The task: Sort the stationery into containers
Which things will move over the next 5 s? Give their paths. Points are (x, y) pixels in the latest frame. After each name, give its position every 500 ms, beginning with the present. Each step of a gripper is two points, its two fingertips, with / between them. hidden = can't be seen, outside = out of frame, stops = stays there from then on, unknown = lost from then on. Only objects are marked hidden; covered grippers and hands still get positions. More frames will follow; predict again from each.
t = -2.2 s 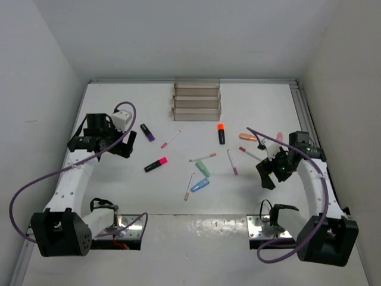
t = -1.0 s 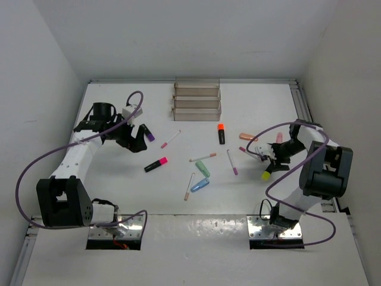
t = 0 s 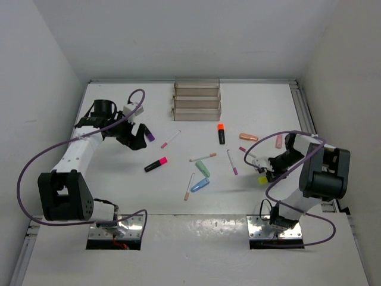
yellow-capped black highlighter: (270, 178) (257, 155) (229, 99) hidden hidden hidden (205, 86) stops
left gripper: (145, 147)/(143, 124) (143, 145)/(141, 123) (145, 141)/(140, 118) (146, 139)/(138, 116) (144, 137)/(134, 114) (142, 135)/(131, 113) (140, 133)/(127, 111) (140, 132)/(126, 110) stops
right gripper: (270, 181)/(267, 175) (257, 157)/(255, 153) (224, 100)/(222, 95) (203, 91)/(202, 82) (215, 90)/(211, 81) (226, 89)/(219, 81) (238, 91)/(227, 83) (241, 119)/(232, 119) (227, 123)/(217, 128) (226, 126)/(219, 129) (226, 118)/(219, 118)

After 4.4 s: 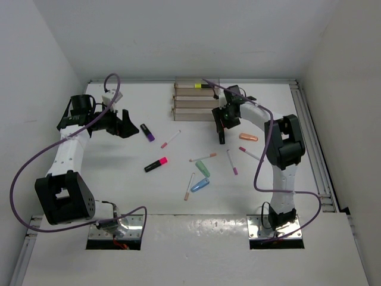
orange-capped black highlighter: (221, 134) hidden hidden hidden (212, 89) (204, 87) (202, 92) stops
left gripper: (139, 131)/(126, 110) (139, 131)/(126, 109) (139, 130)/(126, 109) (139, 130)/(126, 108) (140, 130)/(126, 109) (140, 130)/(127, 109) (139, 131)/(135, 116) (137, 134)/(148, 126) (136, 141)/(154, 138) (142, 141)/(154, 139) (147, 140)/(155, 139)
right gripper: (226, 128)/(218, 132) (226, 120)/(219, 121) (226, 112)/(220, 109) (225, 101)/(219, 94) (214, 94)/(211, 87) (203, 91)/(203, 85) (213, 96)/(210, 90) (231, 104)/(224, 101) (242, 110)/(232, 110) (240, 114)/(231, 113) (234, 123)/(224, 119)

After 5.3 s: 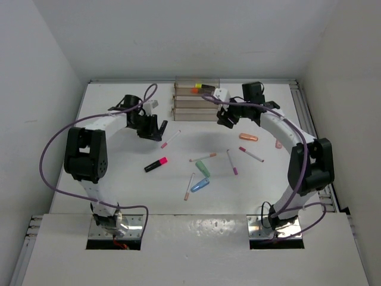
purple-capped black highlighter: (162, 130) (176, 138) (184, 142) (183, 136) hidden (192, 80) hidden (192, 94) stops
left gripper: (159, 140)/(160, 133) (170, 148)/(172, 143) (178, 153)/(179, 148) (176, 146)/(172, 126) (155, 121)/(143, 95) (144, 122)/(131, 97) (139, 125)/(124, 100) (141, 142)/(136, 118) (146, 160)/(155, 140) (149, 168)/(163, 152) (155, 168)/(164, 157)
right gripper: (230, 128)/(218, 123) (205, 137)/(196, 128) (189, 143)/(182, 135) (187, 136)/(182, 131) (194, 98)/(192, 92) (193, 85)/(192, 80) (193, 84)/(191, 76) (201, 94)/(196, 84) (222, 118)/(212, 108) (235, 135)/(223, 125) (236, 139)/(225, 130)

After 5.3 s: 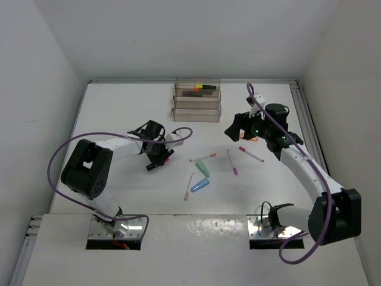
pink-capped black highlighter: (158, 164) (162, 134) (163, 114) (163, 112) (178, 98) (193, 86) (195, 88) (190, 86) stops
left gripper: (158, 166)/(164, 159) (163, 135)/(166, 129) (164, 113)/(165, 108) (163, 110)/(164, 106) (158, 108)/(150, 95) (154, 110)/(138, 88) (155, 118)/(141, 95) (156, 129)/(148, 106) (149, 134)/(143, 110) (140, 137)/(135, 112) (137, 137)/(131, 113)
right gripper: (236, 141)/(225, 132) (216, 133)/(203, 125) (182, 123)/(170, 116) (168, 120)/(161, 114) (183, 106)/(180, 100) (199, 95)/(197, 87) (199, 95)/(198, 85) (213, 102)/(205, 90) (212, 129)/(201, 114) (205, 160)/(193, 144) (202, 171)/(194, 159)

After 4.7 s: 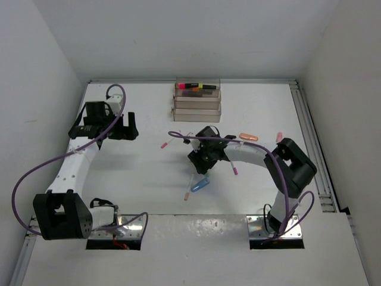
green translucent correction tape: (203, 169) (203, 168) (206, 166) hidden (208, 164) hidden hidden (201, 99) (201, 101) stops
left gripper: (136, 138)/(132, 113) (138, 137)/(131, 113) (140, 137)/(133, 113) (141, 136)/(133, 113) (141, 136)/(133, 113) (142, 134)/(133, 111) (144, 132)/(134, 109) (143, 130)/(133, 107) (142, 133)/(132, 110) (141, 137)/(130, 114) (141, 139)/(131, 116)
right gripper: (202, 173)/(189, 157) (203, 170)/(196, 159) (208, 169)/(197, 156) (210, 171)/(197, 158) (208, 168)/(202, 161) (212, 114)/(207, 108) (208, 97)/(204, 91) (206, 100)/(199, 91) (210, 143)/(202, 133) (213, 190)/(204, 180) (207, 191)/(198, 184)

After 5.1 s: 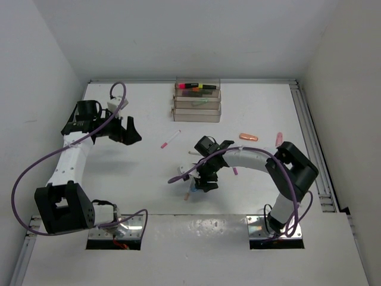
blue translucent correction tape: (200, 185) (206, 188) (202, 123) (203, 94) (208, 100) (211, 103) (211, 103) (211, 103) (211, 103) (211, 103) hidden
orange translucent correction tape: (248, 137) (248, 137) (248, 137) (248, 137) (248, 137) (248, 137) (248, 137) (248, 137) hidden (201, 91) hidden
left gripper: (141, 139)/(131, 117) (141, 139)/(130, 117) (141, 134)/(129, 112) (141, 131)/(127, 110) (138, 129)/(124, 107) (139, 130)/(123, 107) (139, 130)/(123, 108) (139, 130)/(123, 107) (140, 130)/(123, 108) (141, 131)/(124, 109) (141, 133)/(124, 112)
right gripper: (206, 191)/(198, 184) (211, 190)/(206, 186) (208, 127)/(205, 122) (209, 99)/(206, 93) (220, 101)/(211, 93) (242, 120)/(233, 110) (249, 141)/(240, 127) (249, 140)/(245, 133) (224, 104)/(221, 99) (205, 94)/(202, 88) (195, 96)/(191, 90)

